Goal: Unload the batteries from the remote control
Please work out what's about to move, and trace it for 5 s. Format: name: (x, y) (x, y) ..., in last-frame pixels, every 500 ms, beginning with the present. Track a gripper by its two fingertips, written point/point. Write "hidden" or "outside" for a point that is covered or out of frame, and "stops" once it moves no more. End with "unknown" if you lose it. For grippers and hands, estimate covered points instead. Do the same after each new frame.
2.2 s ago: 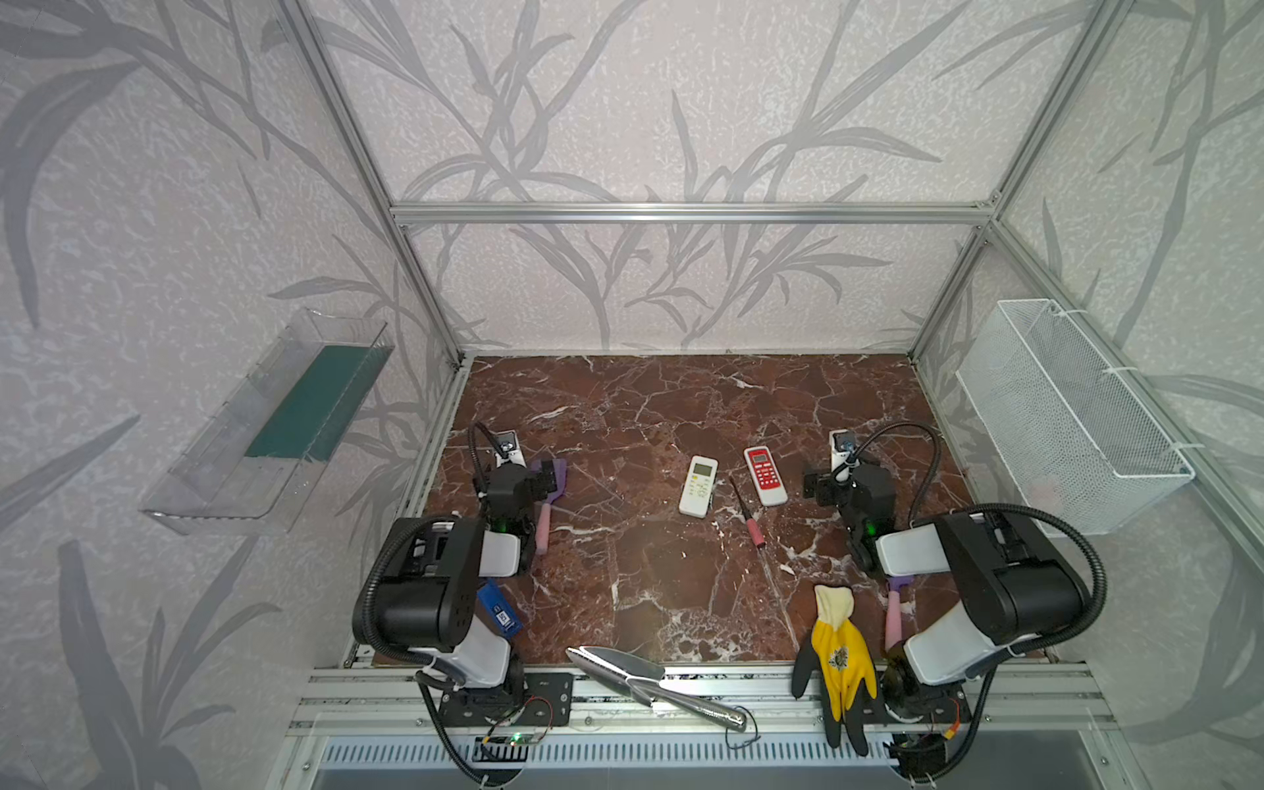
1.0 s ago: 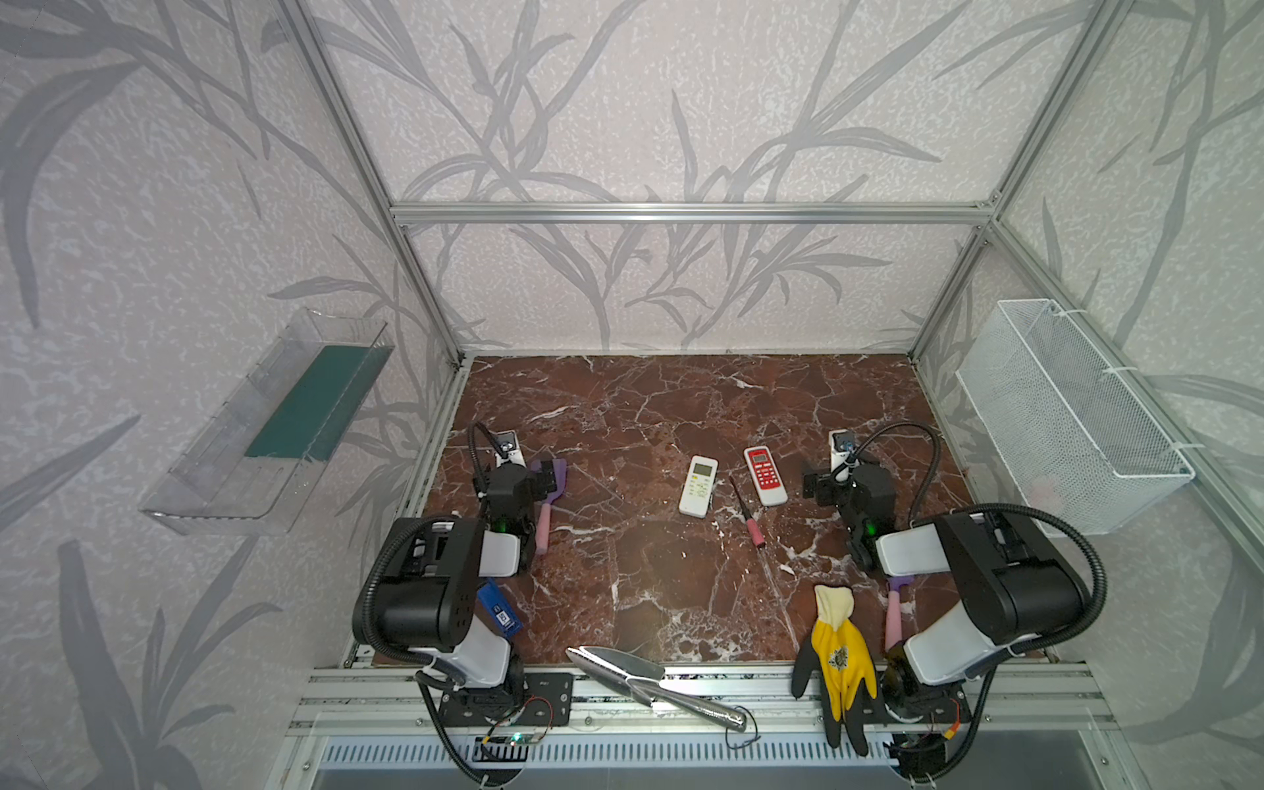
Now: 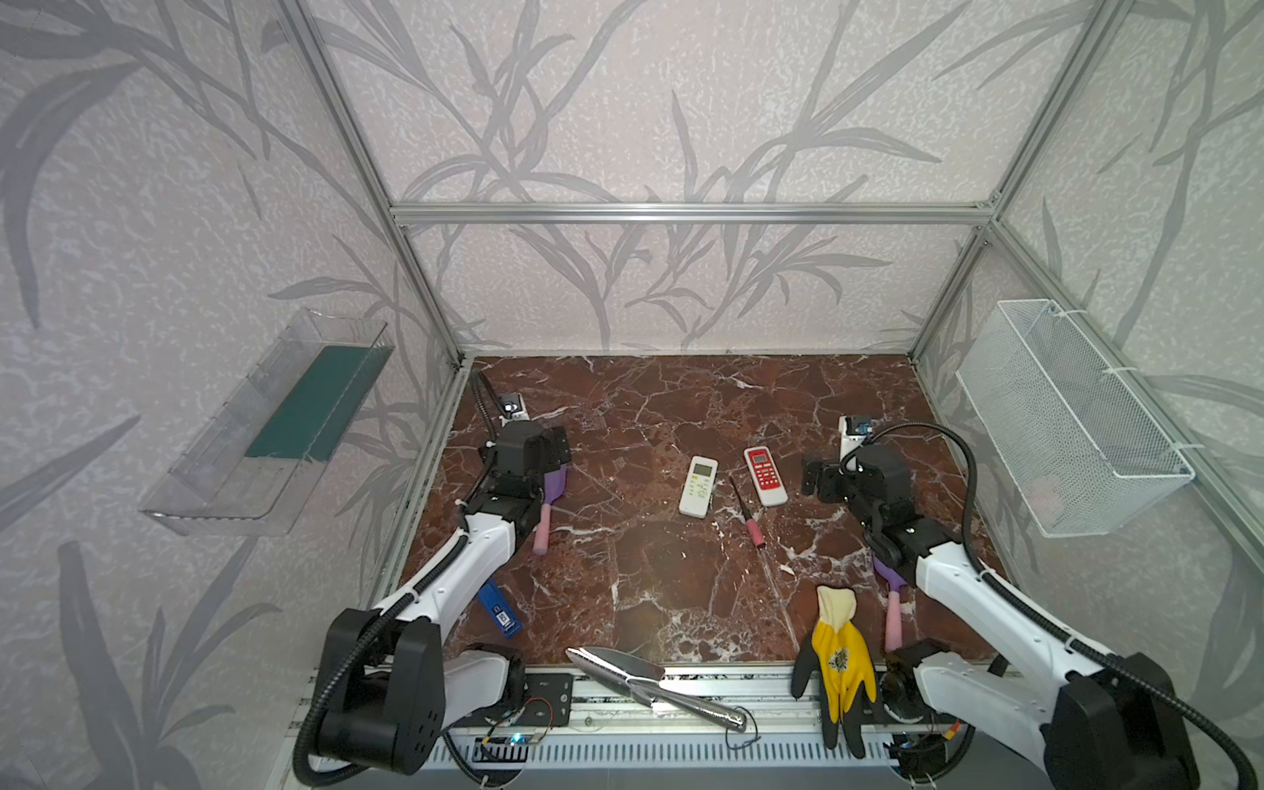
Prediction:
white remote control: (697, 486) (697, 486) (697, 486) (697, 486) (697, 486) (695, 482) (692, 475) (682, 472) (676, 468) (677, 466) (687, 471)
robot's left gripper: (499, 439)/(551, 427) (599, 462)/(648, 466) (672, 456)/(716, 468) (679, 468)/(718, 481) (688, 473)/(712, 481) (683, 474)/(706, 480) (681, 465)/(706, 464) (672, 457)/(697, 454) (662, 455)/(687, 452) (647, 457)/(695, 451) (628, 445)/(677, 434)
robot's right gripper: (803, 456)/(855, 455) (787, 489)/(837, 491) (787, 499)/(838, 500) (784, 504)/(833, 504) (781, 504)/(829, 504) (760, 510)/(800, 506) (726, 500)/(753, 491) (668, 500)/(686, 491) (669, 498)/(681, 492) (675, 492)/(681, 488) (707, 493)/(714, 487)

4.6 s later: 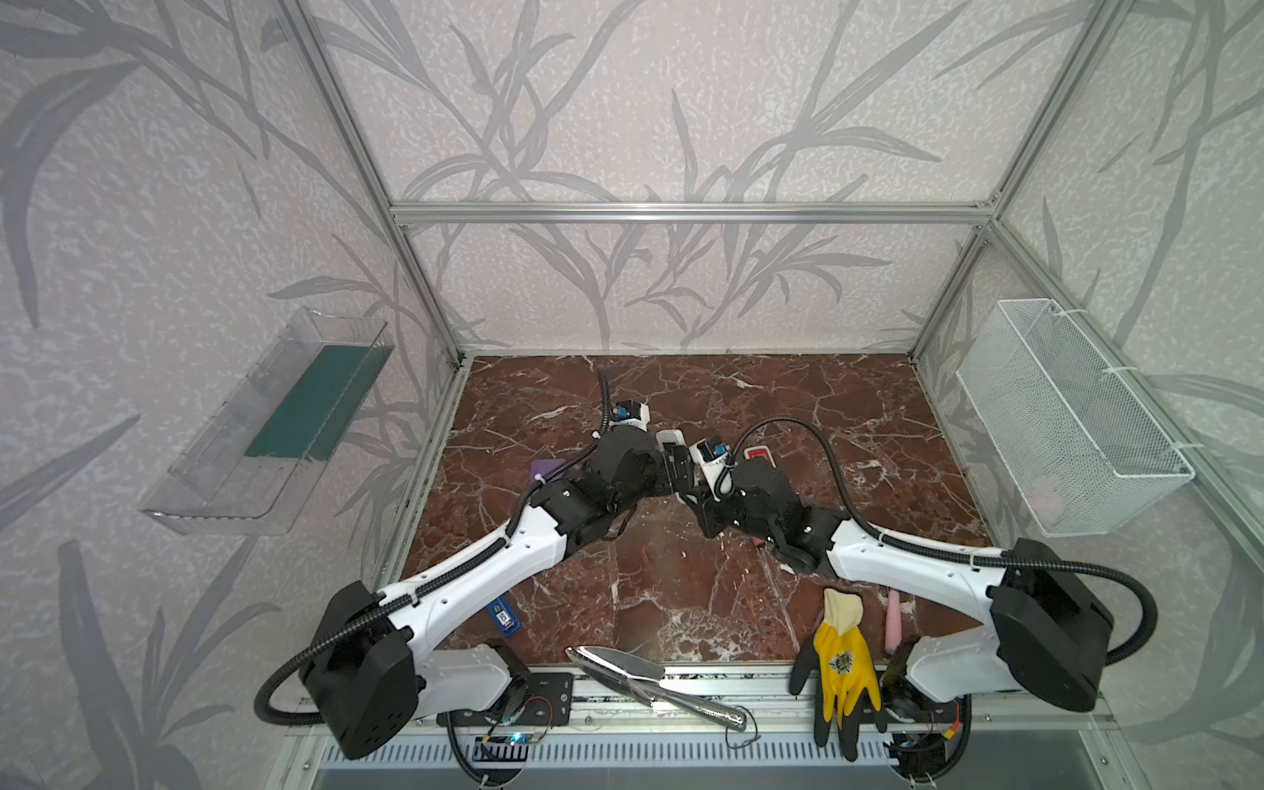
white battery cover: hidden hidden hidden hidden (675, 476) (672, 480) (679, 474) (690, 462) (692, 453) stops
robot's left gripper: (644, 459)/(692, 453) (629, 448)/(678, 436) (651, 461)/(689, 446) (669, 453)/(677, 449) (665, 456)/(672, 452) (635, 454)/(641, 452) (645, 466)/(650, 466) (647, 444)/(650, 443) stops
robot's right gripper: (680, 493)/(686, 488) (708, 492)/(714, 486) (703, 479)/(710, 472) (697, 475)/(703, 469) (684, 486)/(707, 464) (696, 499)/(732, 464) (699, 481)/(727, 472) (687, 468)/(706, 465) (681, 456)/(690, 455) stops

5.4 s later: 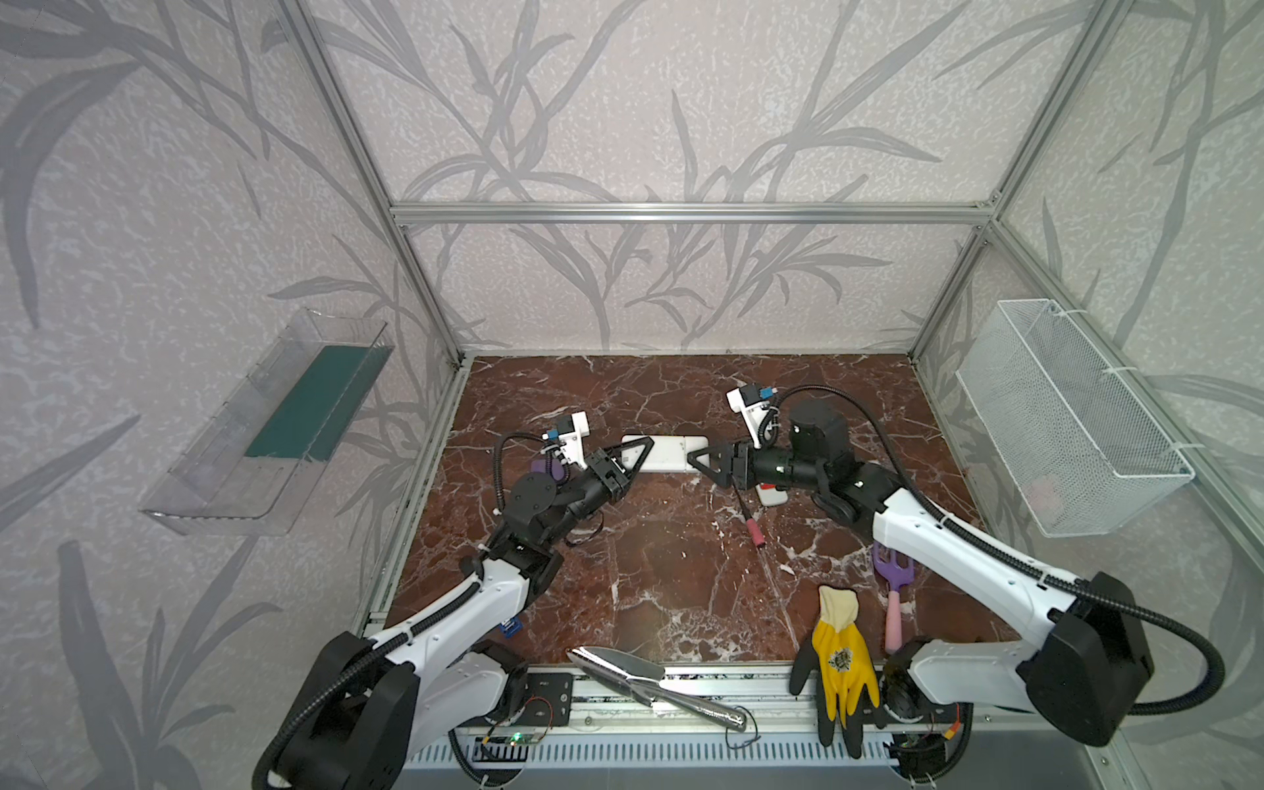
white remote control: (664, 454) (666, 456) (666, 457) (665, 455) (664, 455) (664, 456) (663, 458) (660, 463) (656, 473) (653, 482) (652, 485)
robot's left gripper: (650, 443)/(650, 440) (652, 446)/(653, 443) (651, 446)/(652, 443) (649, 445)/(650, 442) (649, 446)/(650, 442) (649, 446)/(650, 443) (649, 447)/(650, 444) (645, 452)/(647, 449) (642, 461)/(644, 458) (640, 471)/(643, 467) (639, 472)/(643, 469)
robot's right gripper: (689, 456)/(706, 451) (696, 457)/(711, 452) (696, 450)/(703, 449) (695, 444)/(699, 443) (688, 444)/(691, 443) (685, 444)/(686, 444) (686, 444)/(687, 444) (700, 438)/(701, 437) (760, 465)/(762, 465) (799, 508)/(801, 508) (794, 509)/(805, 511)

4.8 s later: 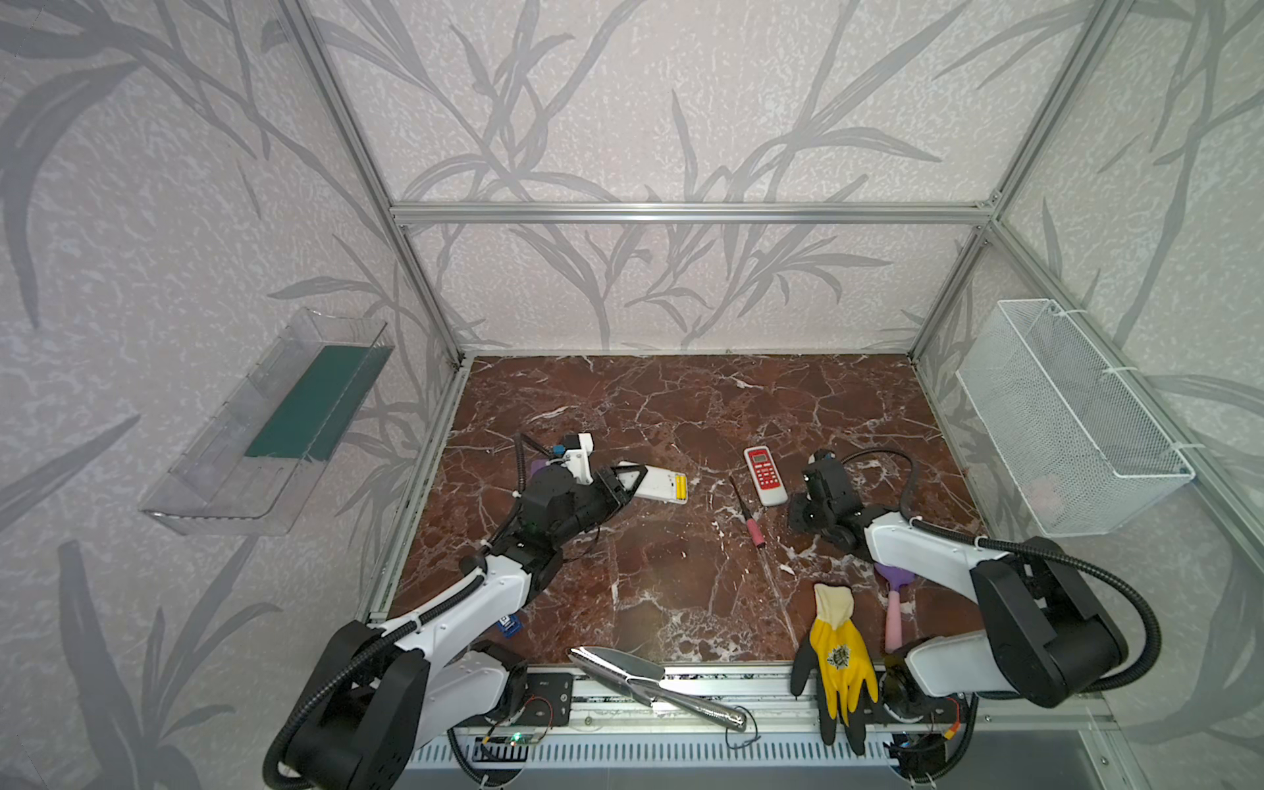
white remote control: (652, 484) (652, 486) (656, 498) (660, 502) (662, 502) (663, 498) (673, 509) (672, 519) stops
robot's left gripper: (640, 471)/(643, 468) (640, 473)/(643, 470) (648, 486)/(652, 484) (653, 491)/(657, 490) (652, 489)/(656, 488) (642, 487)/(656, 482) (595, 482)/(631, 467) (579, 485)/(619, 470) (578, 485)/(618, 470) (576, 489)/(618, 476) (586, 486)/(627, 476)
robot's right gripper: (798, 508)/(802, 508) (787, 504)/(806, 505) (727, 501)/(745, 477) (664, 523)/(672, 482) (649, 522)/(659, 486) (649, 511)/(658, 483) (667, 519)/(674, 492) (663, 534)/(667, 509) (664, 546)/(668, 514) (668, 536)/(677, 500) (726, 504)/(754, 488)

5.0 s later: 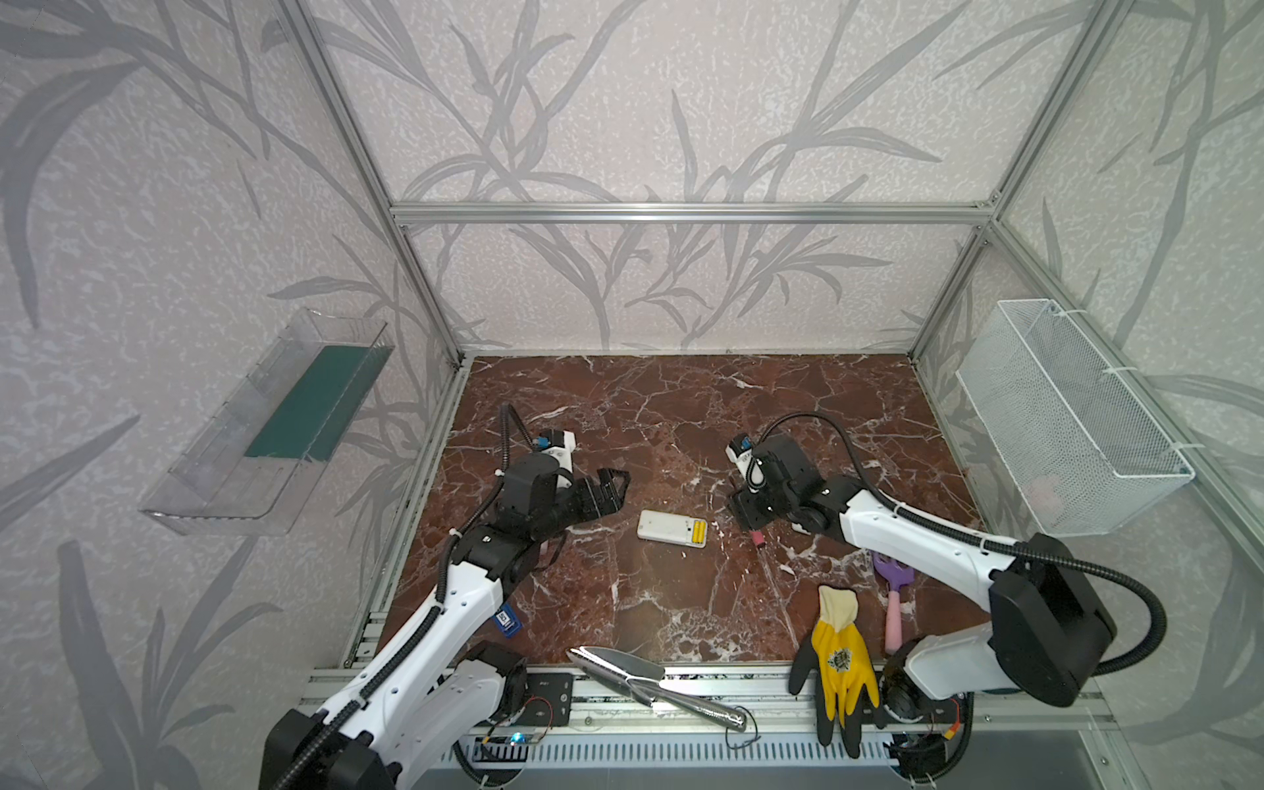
red-handled screwdriver: (749, 515) (748, 515) (743, 511) (713, 507) (705, 491) (703, 488) (703, 488) (698, 486) (694, 480) (692, 472) (690, 468)
robot's left gripper: (586, 486)/(627, 476) (595, 483)/(633, 473) (601, 481)/(636, 469) (623, 480)/(647, 468) (653, 469)/(671, 461) (668, 461)/(682, 455) (679, 453)/(680, 453) (674, 450)/(674, 449) (656, 443)/(656, 443) stops
robot's right gripper: (726, 504)/(754, 488) (747, 525)/(765, 518) (746, 529)/(755, 526) (726, 532)/(734, 524) (719, 516)/(728, 508) (712, 512)/(721, 504) (711, 513)/(719, 505) (710, 512)/(726, 495) (727, 491)/(746, 470) (710, 495)/(724, 476) (701, 495)/(714, 477)

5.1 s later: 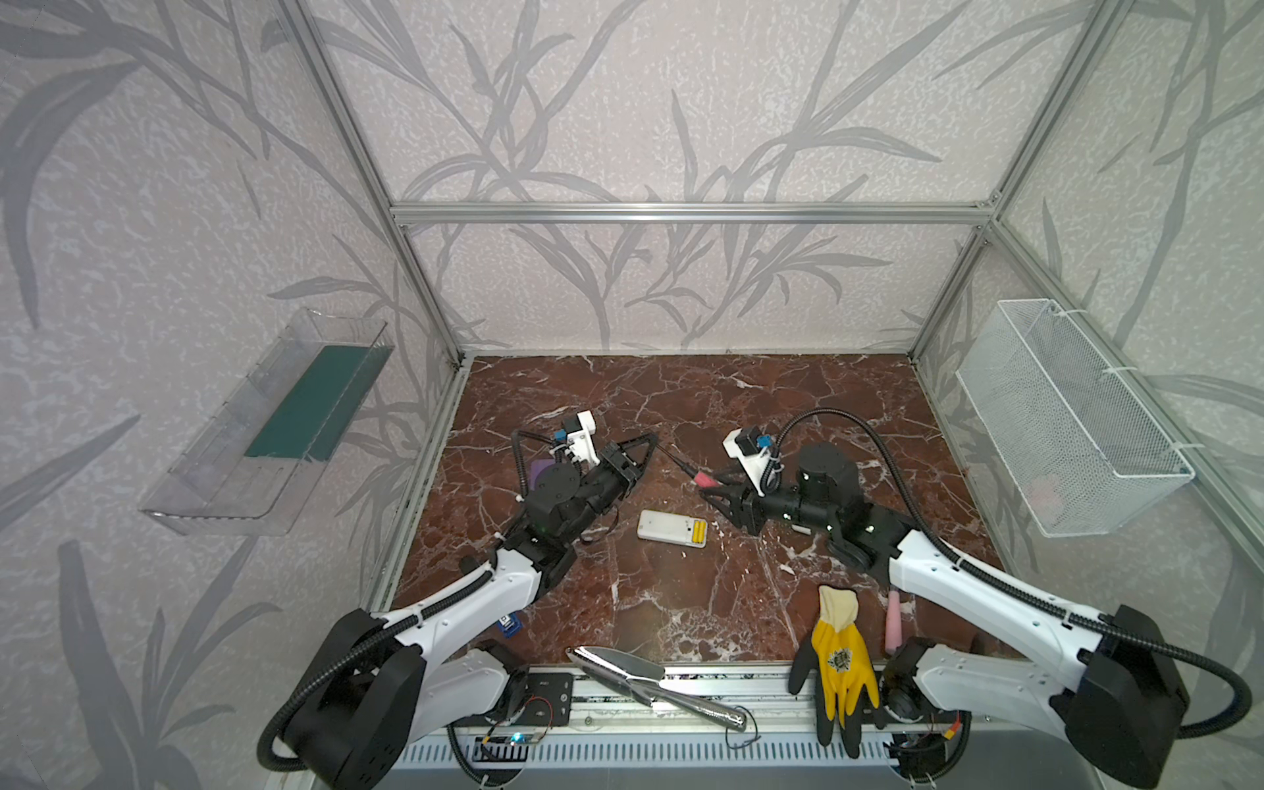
red-handled screwdriver: (689, 468) (689, 468) (695, 471) (723, 488) (739, 506) (743, 515) (739, 521) (735, 526) (738, 535) (735, 551) (735, 549)
robot's left gripper: (653, 435)/(653, 434) (653, 434)/(653, 434) (638, 449)/(650, 430) (601, 446)/(649, 442) (622, 470)/(656, 505) (639, 494)/(655, 536) (648, 510)/(659, 548) (641, 520)/(653, 553) stops
robot's right gripper: (700, 493)/(712, 476) (698, 489)/(705, 479) (704, 491)/(710, 482) (739, 512)/(747, 503) (761, 530)/(769, 522) (760, 540)/(768, 532) (757, 543)/(765, 535) (754, 549)/(762, 542) (756, 558)/(764, 550) (749, 572)/(757, 564) (747, 568)/(756, 560)

